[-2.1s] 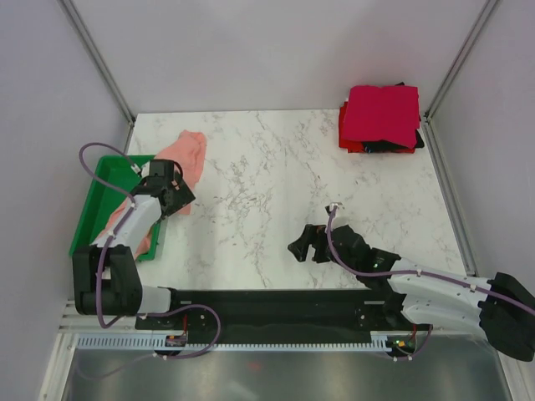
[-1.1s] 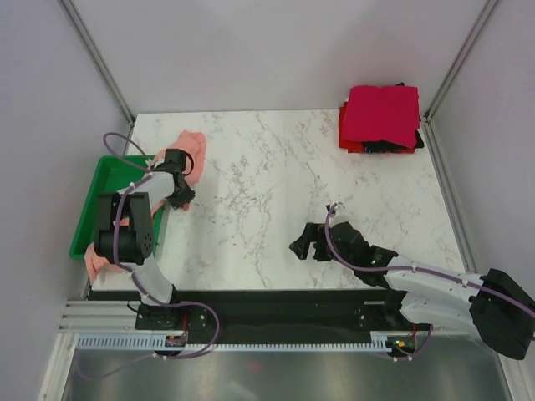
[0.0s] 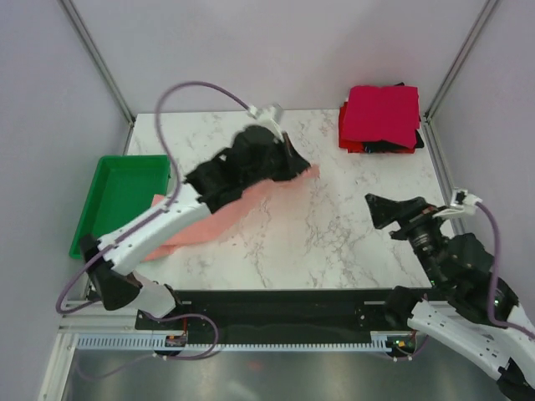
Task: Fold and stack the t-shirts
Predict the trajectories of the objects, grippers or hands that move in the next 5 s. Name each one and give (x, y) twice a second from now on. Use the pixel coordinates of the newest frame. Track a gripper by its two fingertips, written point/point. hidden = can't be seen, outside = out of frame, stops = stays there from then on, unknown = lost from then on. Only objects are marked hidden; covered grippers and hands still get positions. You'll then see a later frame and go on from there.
salmon pink t-shirt: (230, 209) (260, 206) (267, 209) (270, 208) (284, 207) (301, 216) stops
robot's left gripper: (310, 165)/(310, 165) (324, 227)/(351, 230) (215, 223)/(237, 219) (200, 235)/(223, 229) (201, 235)/(226, 229) (208, 243)/(229, 236) (222, 247)/(241, 239) (230, 238)/(243, 233) (229, 222)/(242, 217) (212, 237)/(229, 230) (222, 234)/(222, 234)
robot's right gripper: (366, 194)/(386, 200) (364, 207)/(390, 218) (338, 261)/(359, 270) (335, 269)/(337, 269) (395, 208)/(395, 208) (380, 228)/(380, 228) (367, 235)/(367, 235) stops

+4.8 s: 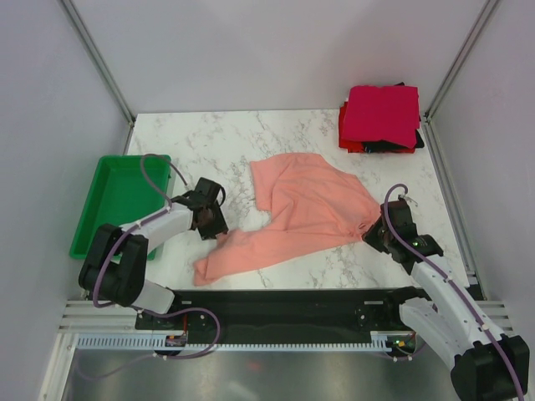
salmon pink t-shirt: (301, 216) (301, 216) (273, 179) (332, 223) (316, 228) (297, 227) (294, 227) (293, 226) (283, 210) (279, 199) (278, 196)
robot's left gripper: (217, 236)/(226, 232) (224, 229)/(224, 229) (182, 145)/(182, 145) (83, 156)/(83, 156) (166, 114)/(166, 114) (186, 158)/(201, 152) (199, 178)/(214, 172) (217, 197)/(228, 191) (198, 179)/(208, 173) (195, 154)/(208, 148) (182, 228)/(195, 219)
robot's right gripper: (364, 236)/(364, 236) (363, 233)/(363, 233) (405, 143)/(405, 143) outside (422, 35)/(422, 35) (325, 119)/(350, 119) (326, 153)/(352, 156) (321, 179)/(345, 181) (300, 151)/(322, 152) (290, 144)/(312, 147) (318, 159)/(345, 165)

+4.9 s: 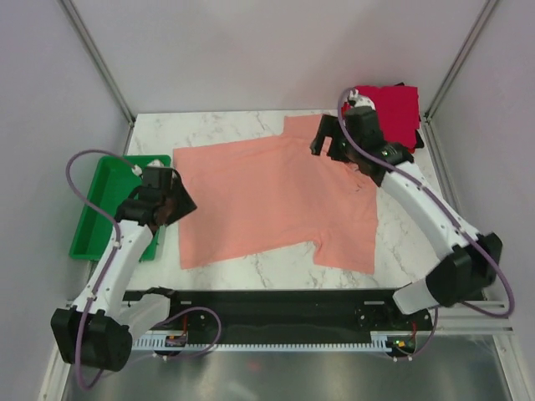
salmon pink t-shirt: (278, 196) (278, 196) (278, 196) (278, 196) (278, 196) (277, 194) (272, 183) (271, 175) stops
robot's left gripper: (180, 214)/(194, 206) (183, 264)/(194, 253) (186, 266)/(193, 258) (191, 258)/(191, 258) (194, 251)/(194, 251) (192, 244)/(192, 244) (187, 227)/(187, 227) (183, 210)/(183, 210) (184, 210)/(184, 210) (180, 189)/(191, 175) (183, 226)/(194, 213)
robot's right gripper: (312, 146)/(339, 151) (341, 224)/(366, 237) (345, 225)/(369, 239) (354, 239)/(373, 256) (360, 254)/(369, 263) (365, 251)/(365, 251) (354, 192)/(354, 192) (338, 149)/(338, 149) (334, 138)/(334, 138) (328, 120)/(352, 126) (354, 186)/(373, 193)

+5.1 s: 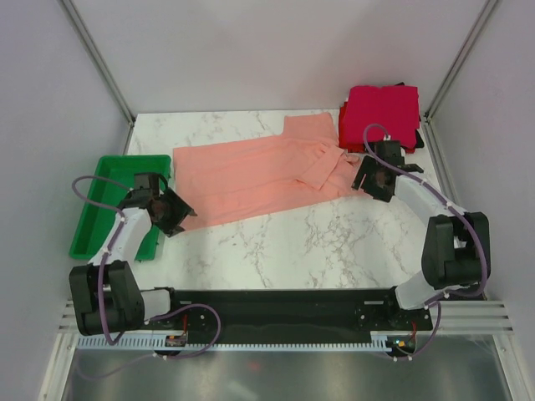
salmon pink t-shirt: (271, 175) (271, 175) (272, 176) (288, 180) (287, 205) (288, 210) stops
robot's left gripper: (183, 228)/(195, 214) (183, 230)/(194, 218) (187, 224)/(187, 224) (177, 209)/(177, 209) (184, 240)/(184, 240) (170, 240)/(182, 215) (153, 224)/(174, 204) (156, 224)/(177, 206) (159, 223)/(181, 207) (160, 224)/(183, 208) (168, 175)/(186, 164)
robot's right gripper: (354, 188)/(373, 196) (356, 186)/(371, 195) (362, 187)/(363, 187) (392, 189)/(392, 189) (385, 234)/(385, 234) (381, 225)/(394, 248) (324, 121)/(346, 130) (306, 136)/(325, 138) (312, 142)/(329, 145) (323, 146)/(323, 146) (322, 152)/(322, 152)

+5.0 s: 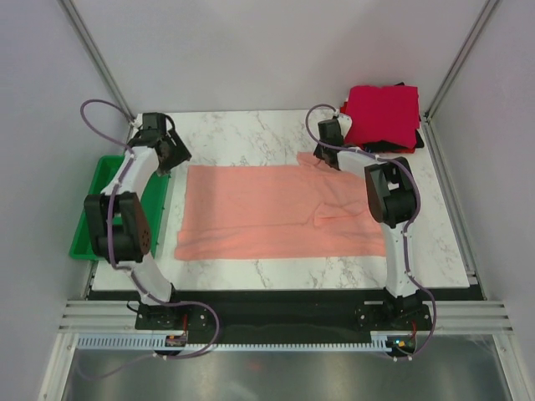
salmon pink t-shirt: (288, 211) (288, 211) (288, 211) (288, 211) (286, 213) (284, 225) (284, 227) (283, 227) (276, 220) (264, 208) (255, 200)
robot's left gripper: (171, 171)/(188, 160) (184, 169)/(197, 161) (191, 168)/(197, 165) (197, 167)/(197, 167) (196, 177)/(196, 177) (190, 195)/(190, 195) (179, 207)/(186, 204) (171, 211)/(192, 199) (203, 226)/(224, 219) (210, 235)/(230, 228) (248, 260)/(267, 252)
robot's right gripper: (322, 152)/(322, 152) (318, 151)/(318, 151) (316, 151)/(316, 151) (312, 154)/(312, 154) (334, 160)/(334, 160) (350, 204)/(350, 204) (352, 230)/(360, 234) (346, 233)/(363, 243) (328, 224)/(344, 232) (296, 184)/(310, 189) (272, 139)/(286, 144)

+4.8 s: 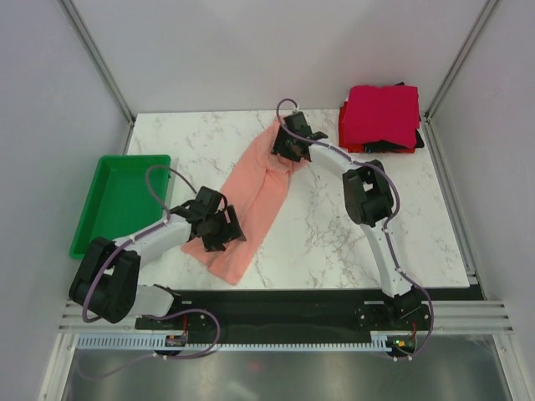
salmon pink t-shirt: (251, 200) (263, 199) (270, 199) (270, 199) (270, 199) (270, 199) (270, 199) (273, 201) (276, 198) (277, 176) (278, 172)
robot's left gripper: (225, 249)/(245, 240) (265, 263)/(283, 254) (279, 238)/(300, 229) (224, 241)/(244, 230) (214, 264)/(234, 254) (214, 272)/(232, 263) (221, 269)/(231, 264) (237, 271)/(237, 271) (241, 265)/(241, 265) (248, 192)/(248, 192) (249, 177)/(249, 177)
robot's right gripper: (274, 153)/(287, 157) (275, 129)/(288, 136) (282, 106)/(300, 113) (290, 193)/(308, 196) (291, 270)/(306, 273) (290, 278)/(291, 278) (292, 278)/(292, 278) (297, 278)/(297, 278) (309, 265)/(309, 265) (311, 188)/(311, 188) (311, 176)/(311, 176)

